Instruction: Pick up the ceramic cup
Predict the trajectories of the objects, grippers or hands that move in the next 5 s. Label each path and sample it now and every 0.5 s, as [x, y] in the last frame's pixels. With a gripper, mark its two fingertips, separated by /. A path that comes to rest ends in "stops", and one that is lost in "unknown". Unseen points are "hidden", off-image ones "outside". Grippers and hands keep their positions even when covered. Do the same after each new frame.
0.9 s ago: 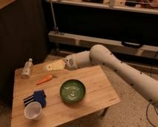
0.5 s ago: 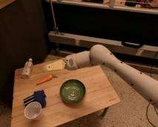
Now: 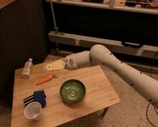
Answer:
robot gripper: [44, 69]/[45, 67] [44, 69]/[45, 67] [44, 69]/[45, 67] [38, 79]/[38, 77] [32, 90]/[32, 88] [30, 96]/[30, 94] [29, 101]/[29, 99] [30, 105]/[29, 103] [31, 109]/[30, 107] [33, 109]/[32, 107] [34, 109]/[33, 107]

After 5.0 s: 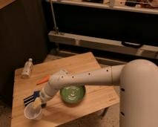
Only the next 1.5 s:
translucent white cup: [33, 111] [33, 111] [34, 108] [34, 105]
robot gripper: [34, 109]/[33, 107] [32, 109]/[31, 108] [36, 106]/[35, 104] [39, 104]/[38, 102]

